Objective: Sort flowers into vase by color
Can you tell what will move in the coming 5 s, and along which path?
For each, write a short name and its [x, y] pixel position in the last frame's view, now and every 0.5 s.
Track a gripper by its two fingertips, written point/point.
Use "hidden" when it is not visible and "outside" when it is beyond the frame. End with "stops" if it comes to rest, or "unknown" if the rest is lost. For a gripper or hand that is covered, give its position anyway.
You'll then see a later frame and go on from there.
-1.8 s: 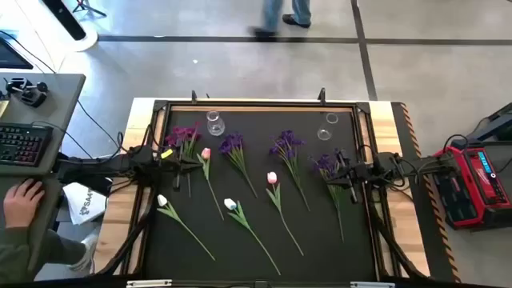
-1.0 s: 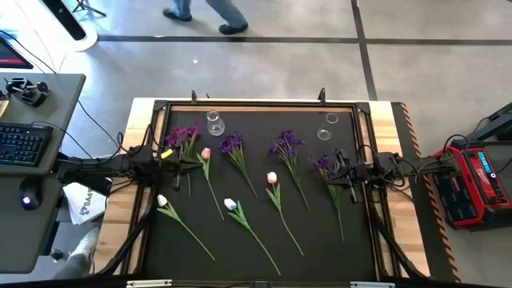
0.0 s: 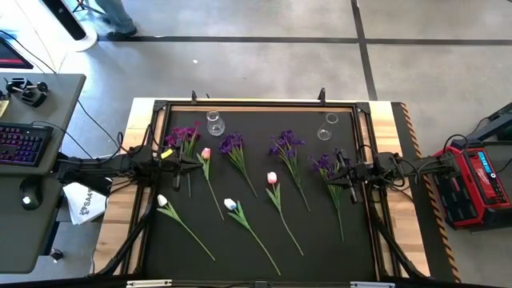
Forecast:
pink tulip: [283, 213] [283, 213] [283, 213] [283, 213] [283, 213] [283, 213] [283, 213] [286, 209] [272, 207] [270, 183] [270, 153]
left gripper: [203, 164]/[203, 166] [203, 162]/[203, 163] [203, 159]/[203, 161] [202, 157]/[202, 159] [202, 154]/[202, 157] [202, 152]/[202, 154] [203, 153]/[203, 155] [205, 157]/[205, 160] [204, 166]/[204, 168] [206, 171]/[206, 173] [209, 164]/[209, 167]
right gripper: [326, 181]/[326, 183] [332, 171]/[333, 174] [338, 161]/[339, 164] [326, 158]/[327, 161] [293, 171]/[294, 180] [282, 194]/[279, 209] [286, 210]/[276, 218] [286, 208]/[282, 212] [267, 208]/[266, 210] [262, 184]/[262, 186] [261, 153]/[261, 156]

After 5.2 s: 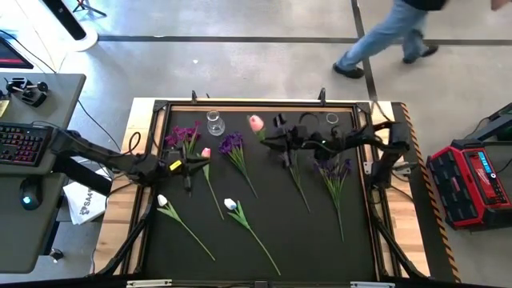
pink tulip: [270, 142] [330, 102] [346, 90] [346, 85] [342, 85] [338, 87] [333, 91] [328, 99] stops
right gripper: [260, 141]/[260, 143] [323, 102]/[322, 104] [342, 92]/[340, 93] [344, 87]/[341, 88] [340, 86]/[337, 87] [335, 88]/[333, 89] [334, 89]/[329, 92] [336, 90]/[326, 97] [341, 94]/[329, 106] [330, 114]/[319, 122] [326, 124]/[315, 133]

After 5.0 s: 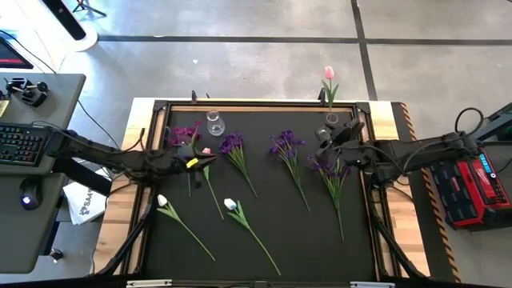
magenta flower bunch: [186, 154] [186, 154] [186, 154] [186, 154] [186, 154] [187, 154] [189, 154] [186, 138] [200, 111] [208, 90] [212, 80]
left gripper: [216, 154]/[217, 158] [204, 164]/[208, 174] [192, 164]/[201, 171] [184, 163]/[196, 168] [182, 164]/[194, 166] [184, 165]/[193, 166] [187, 165]/[190, 166] [185, 154]/[187, 155] [196, 131]/[198, 133] [210, 107]/[211, 110] [214, 91]/[215, 94]
right gripper: [326, 124]/[315, 133] [325, 139]/[314, 149] [324, 140]/[313, 149] [323, 140]/[312, 150] [323, 140]/[312, 150] [323, 140]/[312, 150] [323, 140]/[312, 150] [323, 140]/[312, 150] [322, 139]/[310, 149] [315, 136]/[306, 146] [307, 138]/[301, 153]

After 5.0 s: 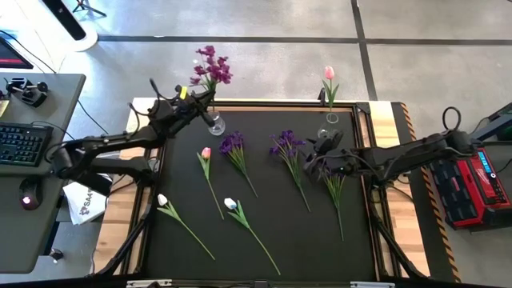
magenta flower bunch: [212, 80] [213, 82] [209, 86] [214, 96] [218, 97] stops
left gripper: [214, 91]/[215, 94] [214, 94]/[215, 96] [210, 98]/[211, 101] [213, 105]/[214, 107] [204, 105]/[214, 112] [197, 113]/[208, 125] [198, 132]/[207, 146] [204, 157]/[210, 172] [209, 182]/[212, 199] [214, 195]/[217, 210] [219, 204]/[222, 218]
right gripper: [307, 138]/[301, 153] [304, 143]/[298, 155] [303, 143]/[298, 155] [303, 143]/[298, 155] [303, 143]/[298, 155] [302, 146]/[297, 159] [297, 158]/[294, 172] [291, 177]/[289, 191] [284, 195]/[283, 210] [274, 207]/[272, 218] [262, 216]/[259, 223]

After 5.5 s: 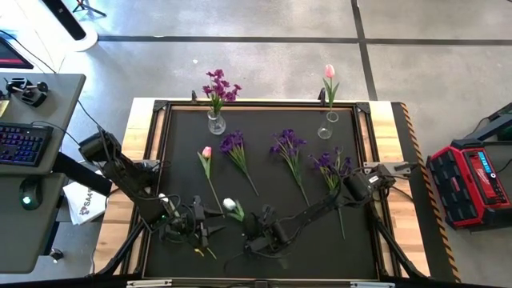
white tulip: [254, 232] [280, 224] [293, 218] [289, 216] [285, 215] [285, 215] [287, 215] [282, 248] [285, 245] [289, 219] [291, 217]
left gripper: [224, 213]/[226, 226] [223, 215]/[225, 228] [222, 216]/[225, 229] [222, 215]/[225, 228] [222, 215]/[225, 228] [222, 215]/[225, 228] [218, 222]/[217, 241] [241, 232]/[238, 252] [265, 225]/[262, 244] [280, 207]/[279, 223] [281, 209]/[277, 223]
right gripper: [250, 225]/[246, 228] [278, 219]/[275, 222] [293, 215]/[290, 218] [290, 213]/[286, 217] [290, 210]/[282, 218] [288, 212]/[282, 217] [286, 210]/[283, 212] [282, 242]/[282, 244] [280, 238]/[280, 241] [282, 213]/[282, 216] [284, 212]/[284, 214]

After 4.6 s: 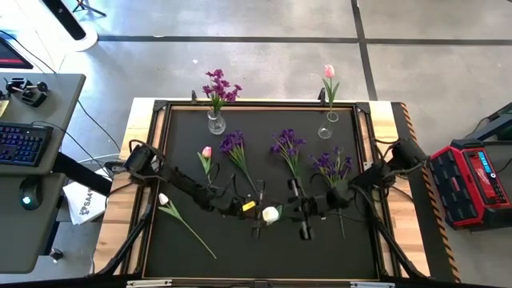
white tulip: [290, 214] [291, 218] [290, 217] [290, 217] [289, 217] [287, 218] [284, 217] [280, 212] [277, 207] [284, 195] [310, 168]
left gripper: [283, 203]/[282, 218] [280, 210]/[276, 224] [280, 210]/[277, 221] [280, 209]/[278, 219] [280, 211]/[278, 218] [278, 210]/[277, 215] [276, 207]/[276, 212] [274, 203]/[275, 208] [272, 199]/[274, 205] [270, 196]/[272, 203] [264, 192]/[267, 204]
right gripper: [283, 208]/[283, 211] [284, 213]/[284, 215] [283, 213]/[283, 215] [283, 213]/[283, 215] [283, 213]/[283, 215] [280, 212]/[281, 215] [278, 209]/[279, 212] [278, 205]/[278, 209] [278, 201]/[277, 205] [286, 192]/[285, 196] [312, 169]/[310, 172]

